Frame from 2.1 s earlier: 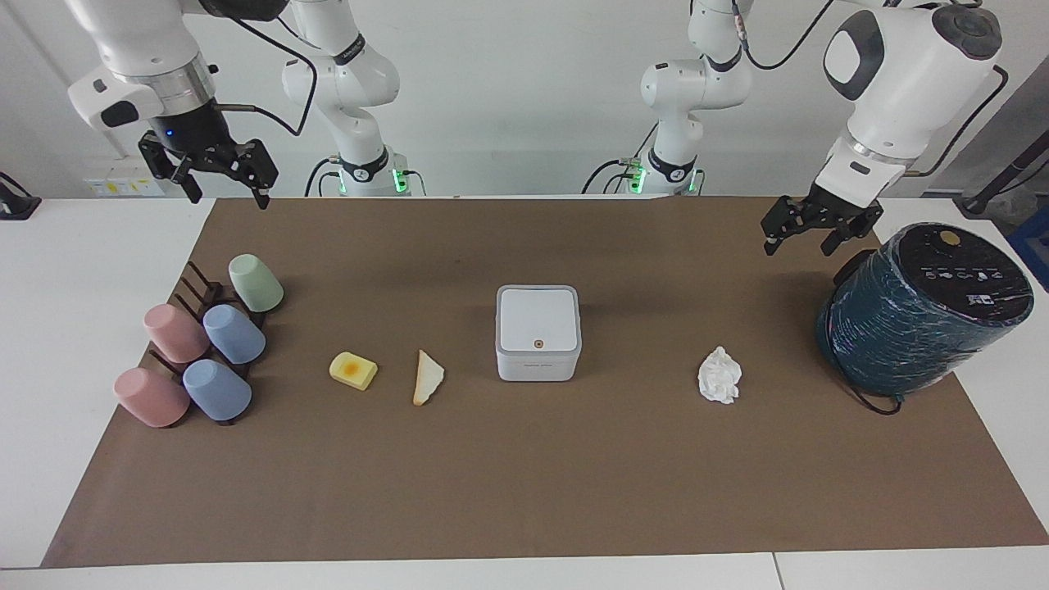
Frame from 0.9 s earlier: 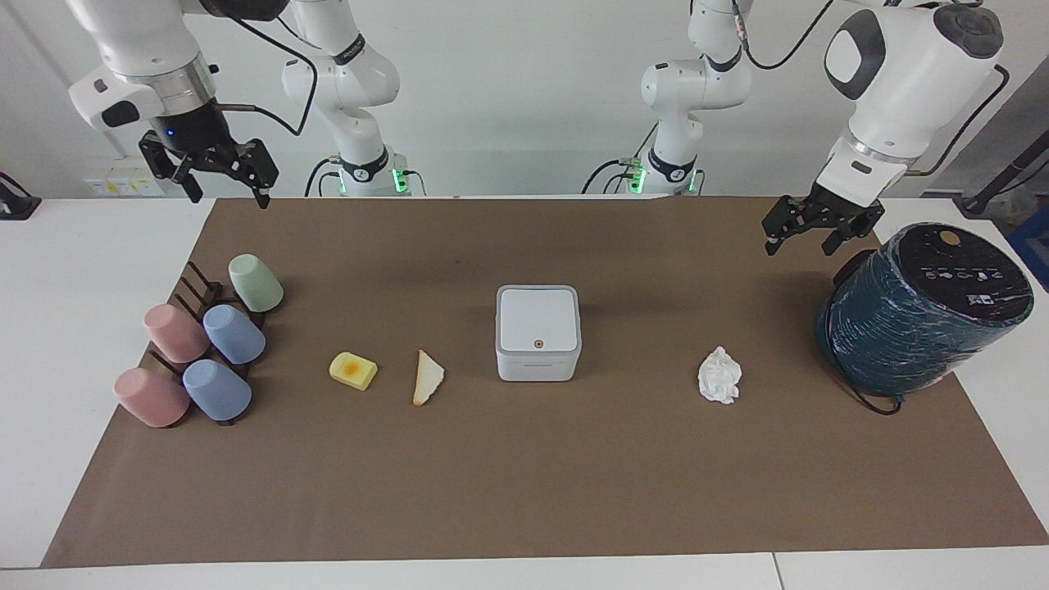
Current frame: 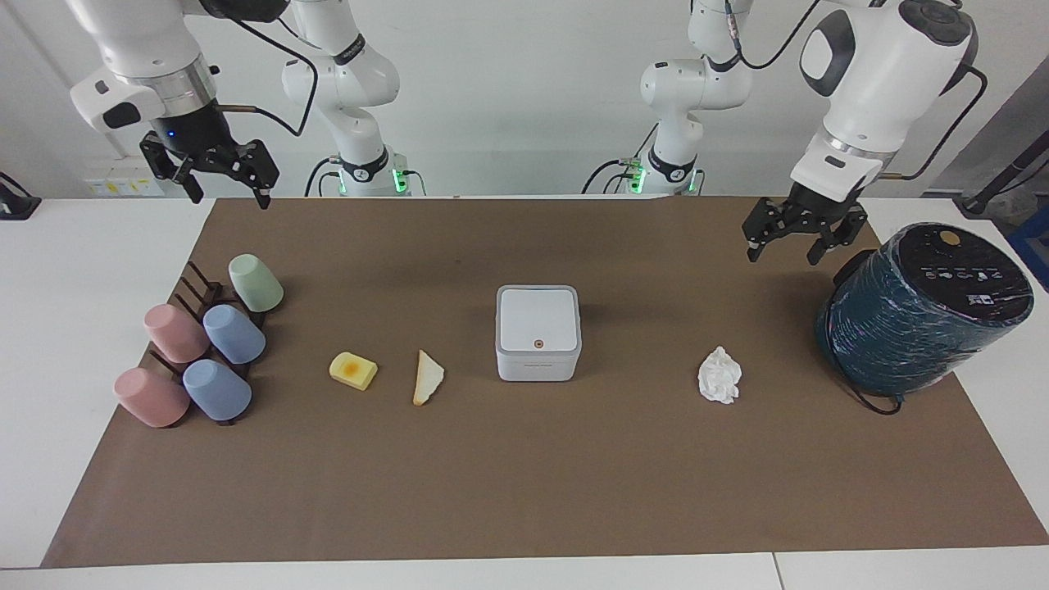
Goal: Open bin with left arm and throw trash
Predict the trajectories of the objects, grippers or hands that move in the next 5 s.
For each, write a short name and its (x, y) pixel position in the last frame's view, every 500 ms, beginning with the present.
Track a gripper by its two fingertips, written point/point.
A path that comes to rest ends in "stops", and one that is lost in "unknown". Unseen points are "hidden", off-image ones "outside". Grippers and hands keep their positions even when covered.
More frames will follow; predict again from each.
robot's left gripper: (761, 257)/(816, 258) (691, 267)/(714, 267) (646, 276)/(647, 276) (594, 312)/(595, 312) (582, 322)/(583, 322) (557, 339)/(557, 339) (550, 345)/(550, 344) (544, 354)/(545, 354) (542, 354)/(542, 353) (538, 351)/(538, 351) (541, 343)/(542, 342)

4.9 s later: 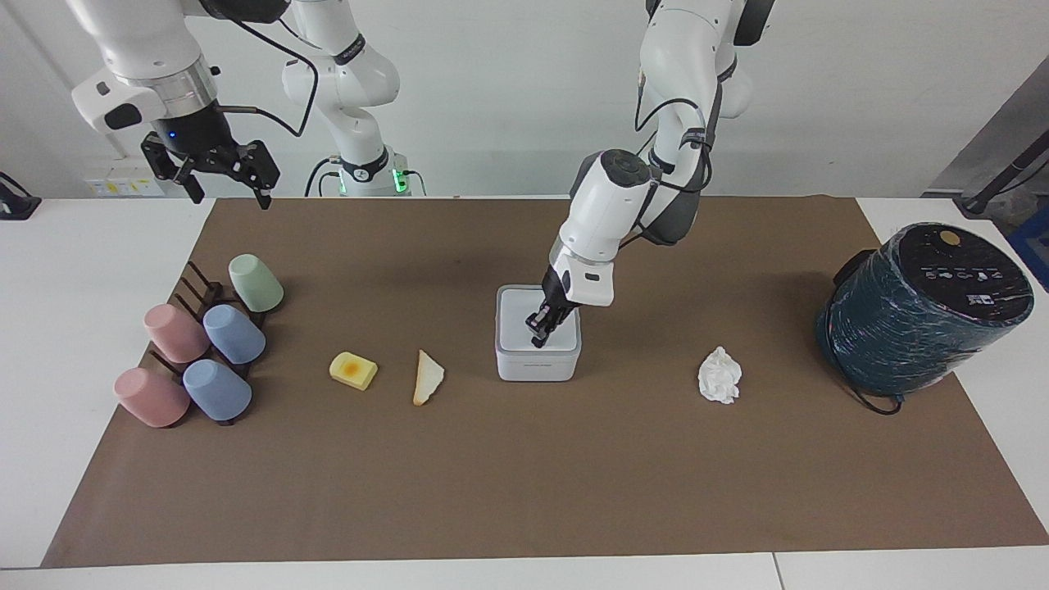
yellow food chunk: (352, 370) (352, 370) (352, 370) (352, 370) (352, 370) (355, 370) (358, 371) (385, 362) (483, 325) (543, 322) (556, 323)
robot's left gripper: (538, 348)/(539, 347) (592, 338)/(592, 337) (671, 326)/(672, 326) (718, 330)/(721, 330) (710, 345)/(738, 345) (723, 362)/(752, 363) (711, 385)/(739, 386) (711, 383)/(727, 384) (721, 379)/(722, 380) (737, 374)/(739, 374) (744, 370)/(746, 370)
robot's right gripper: (202, 199)/(264, 204) (202, 199)/(264, 204) (219, 216)/(280, 218) (288, 306)/(344, 293) (322, 372)/(367, 347) (340, 372)/(370, 352) (353, 371)/(357, 368) (395, 334)/(399, 333) (492, 314)/(496, 313) (535, 314)/(539, 314) (521, 320)/(556, 313)

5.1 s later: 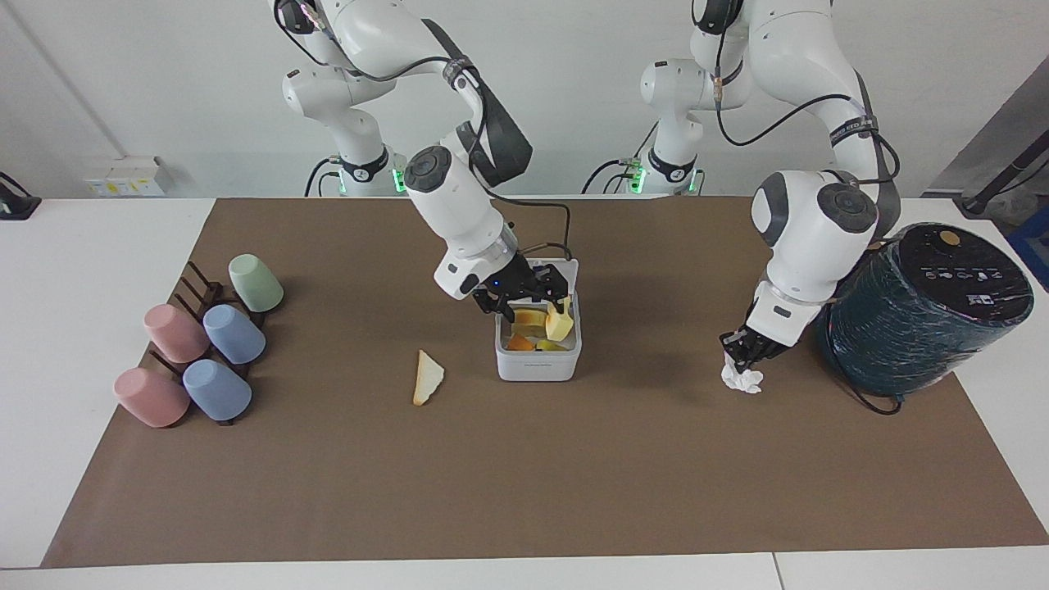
pale bread wedge: (428, 377) (428, 377) (428, 377) (428, 377) (426, 380) (423, 382) (424, 382) (422, 370) (437, 338) (518, 323) (546, 324)
crumpled white tissue: (741, 372) (707, 356) (661, 341) (610, 341) (567, 339) (542, 325) (534, 330) stops
robot's left gripper: (744, 370)/(746, 370) (710, 358)/(712, 358) (654, 347)/(656, 346) (595, 352)/(596, 351) (557, 341)/(559, 340) (541, 326)/(542, 325) (534, 320)/(542, 313) (557, 340)/(573, 321) (620, 345)/(638, 329) (635, 340)/(658, 328) (667, 324)/(695, 318)
robot's right gripper: (516, 320)/(558, 311) (510, 321)/(556, 312) (423, 352)/(474, 342) (385, 378)/(432, 376) (396, 389)/(439, 391) (407, 387)/(434, 389) (419, 388)/(428, 389) (416, 376)/(422, 377) (422, 344)/(428, 344) (518, 321)/(524, 320) (541, 331)/(547, 330)

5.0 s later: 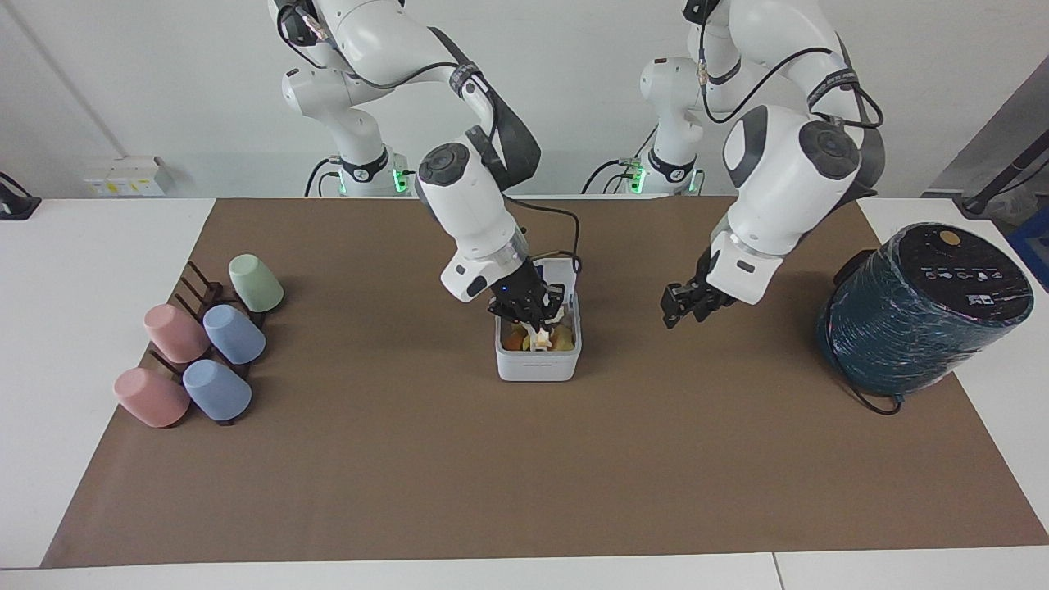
robot's left gripper: (673, 323)/(701, 318) (755, 285)/(789, 283) (783, 235)/(824, 234) (782, 246)/(826, 247) (773, 249)/(813, 248) (767, 246)/(808, 245) (780, 227)/(829, 225) stops
robot's right gripper: (541, 332)/(547, 331) (540, 331)/(548, 330) (517, 330)/(559, 325) (428, 340)/(480, 339) (292, 294)/(350, 298) (210, 227)/(272, 232) (190, 208)/(252, 212) (205, 207)/(266, 211) (218, 212)/(280, 213) stops

